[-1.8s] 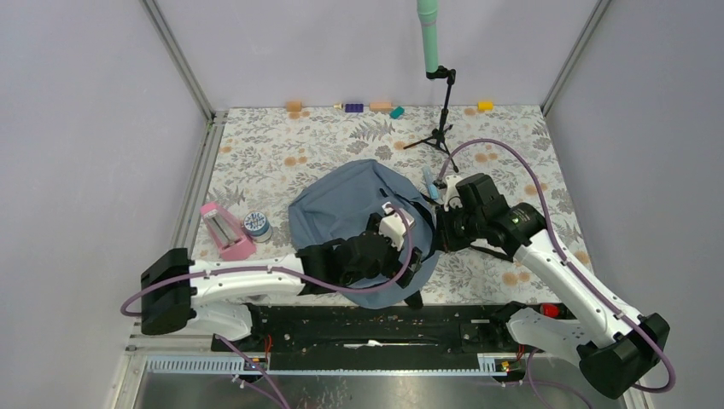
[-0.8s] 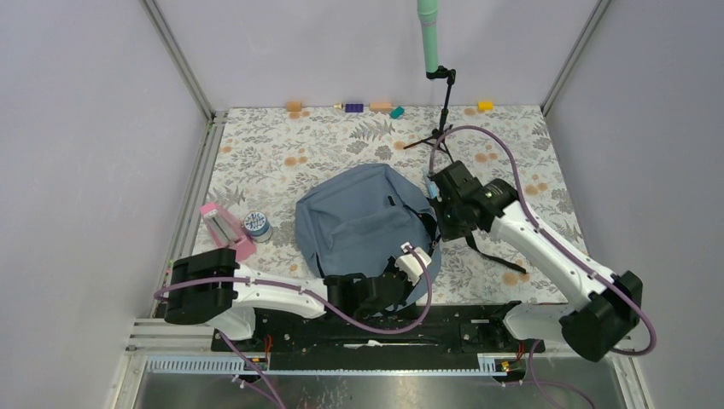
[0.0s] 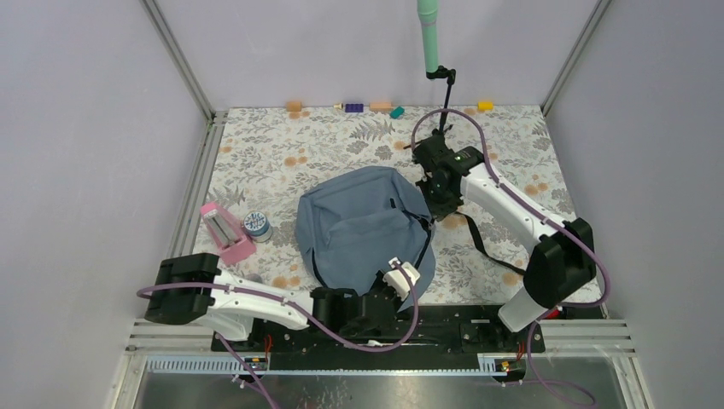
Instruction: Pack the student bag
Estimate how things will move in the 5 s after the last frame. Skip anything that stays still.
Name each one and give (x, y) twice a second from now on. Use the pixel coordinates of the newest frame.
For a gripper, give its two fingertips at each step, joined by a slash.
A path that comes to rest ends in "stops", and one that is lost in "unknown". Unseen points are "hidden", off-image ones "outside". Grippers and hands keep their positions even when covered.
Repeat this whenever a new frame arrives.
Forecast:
blue-grey backpack: (364, 232) (364, 232) (363, 230) (365, 235) (365, 235) (368, 236) (386, 238) (390, 242) (394, 245) stops
robot's left gripper: (407, 288)/(408, 289) (405, 295)/(405, 296) (402, 280)/(425, 310) (364, 230)/(394, 249) (317, 222)/(346, 234) (342, 238)/(342, 238) (378, 246)/(379, 246) (405, 247)/(427, 262) (339, 218)/(368, 226) (350, 226)/(370, 237) (362, 247)/(362, 247)
robot's right gripper: (440, 217)/(440, 217) (431, 206)/(431, 206) (419, 187)/(438, 182) (418, 184)/(447, 178) (422, 241)/(447, 241) (425, 250)/(425, 250) (441, 189)/(441, 189) (399, 163)/(423, 157) (436, 202)/(468, 203) (441, 239)/(464, 248) (439, 238)/(439, 238)

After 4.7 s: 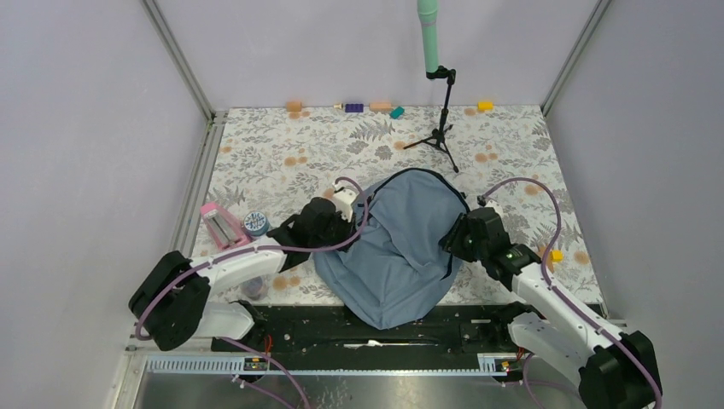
blue-grey backpack: (393, 246) (398, 243) (395, 232) (395, 232) (395, 232) (395, 232) (395, 231) (397, 231) (401, 232) stops
robot's left gripper: (358, 236)/(360, 237) (368, 260)/(371, 261) (345, 240)/(372, 246) (321, 230)/(348, 225) (323, 230)/(346, 226) (329, 229)/(344, 226) (337, 227)/(337, 227) (339, 222)/(339, 222) (338, 223)/(338, 223) (339, 214)/(364, 231) (365, 216)/(388, 241)
robot's right gripper: (440, 241)/(449, 245) (426, 210)/(426, 210) (395, 168)/(417, 167) (384, 210)/(403, 205) (363, 249)/(375, 242) (359, 243)/(370, 237) (367, 236)/(367, 236) (381, 225)/(381, 225) (389, 230)/(389, 230) (398, 234)/(398, 234) (396, 235)/(396, 235)

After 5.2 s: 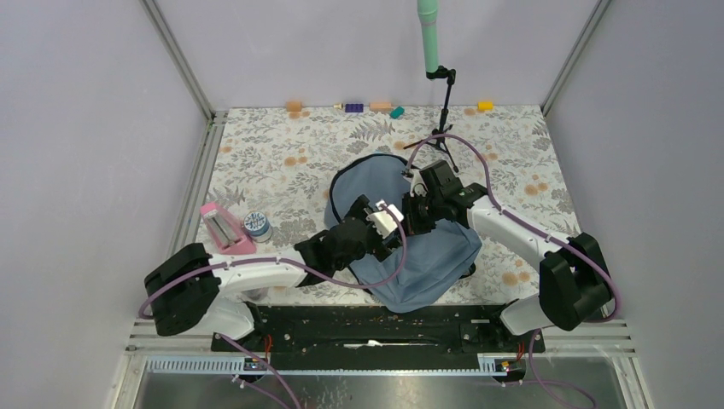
robot's left gripper: (373, 210)/(395, 236) (384, 228)/(388, 234) (381, 233)/(381, 233) (367, 237)/(367, 237) (363, 235)/(363, 235) (344, 221)/(372, 240) (340, 210)/(370, 227) (365, 204)/(393, 221) (374, 212)/(383, 217) (376, 217)/(378, 218) (371, 216)/(371, 216)
robot's right gripper: (396, 236)/(396, 236) (399, 235)/(399, 235) (412, 222)/(412, 222) (428, 214)/(428, 214) (432, 208)/(432, 208) (422, 200)/(446, 198) (425, 202)/(455, 204) (420, 222)/(444, 231) (405, 219)/(428, 229) (394, 221)/(407, 227) (401, 218)/(401, 218)

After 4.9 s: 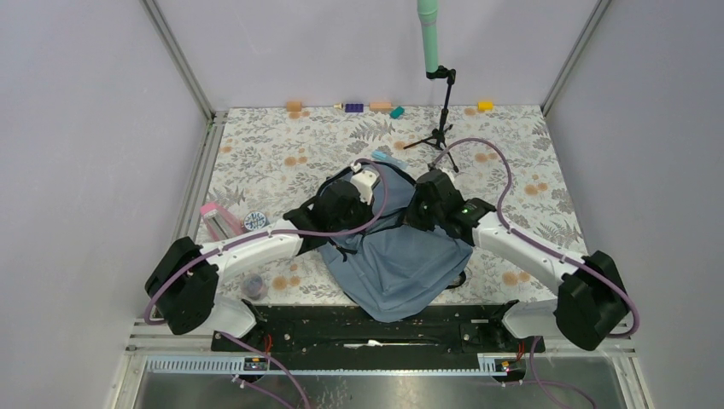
blue and white round jar: (257, 226) (257, 226) (257, 226) hidden hidden hidden (262, 228) (266, 228) (266, 228) (325, 202) (351, 208)
robot's left gripper: (373, 217)/(373, 217) (368, 218)/(368, 218) (334, 198)/(365, 207) (264, 217)/(296, 210) (243, 223)/(273, 209) (241, 225)/(270, 211) (247, 227)/(274, 214) (252, 229)/(277, 216) (256, 228)/(275, 219) (266, 205)/(285, 198) (349, 192)/(367, 196)

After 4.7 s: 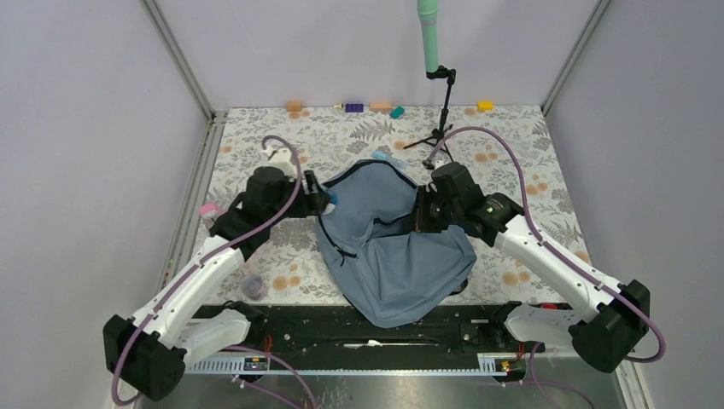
blue and white round jar: (325, 202) (370, 212) (391, 222) (392, 231) (392, 236) hidden (394, 241) stops
robot's left gripper: (309, 197)/(329, 197) (374, 200)/(390, 204) (389, 222)/(401, 225) (387, 233)/(399, 236) (375, 216)/(396, 224) (393, 228)/(403, 232) (389, 233)/(404, 240) (314, 215)/(345, 217) (243, 259)/(275, 241) (225, 280)/(252, 254) (238, 293)/(262, 267)

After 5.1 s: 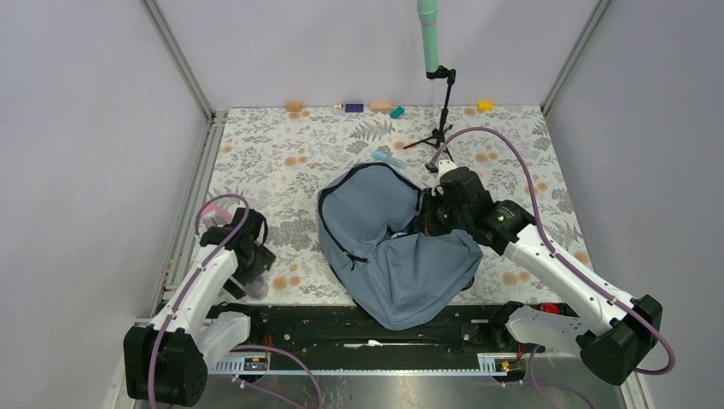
clear tub with purple contents: (255, 287) (270, 275) (284, 263) hidden (354, 211) (393, 216) (402, 229) (403, 236) (404, 238) (404, 240) hidden
robot's left gripper: (244, 293)/(265, 271) (259, 281)/(274, 268) (274, 266)/(291, 257) (280, 247)/(298, 242) (347, 205)/(361, 210) (388, 214)/(397, 221) (402, 225)/(407, 233) (403, 241)/(409, 252) (387, 232)/(402, 250) (403, 225)/(411, 232) (417, 246)/(419, 248)

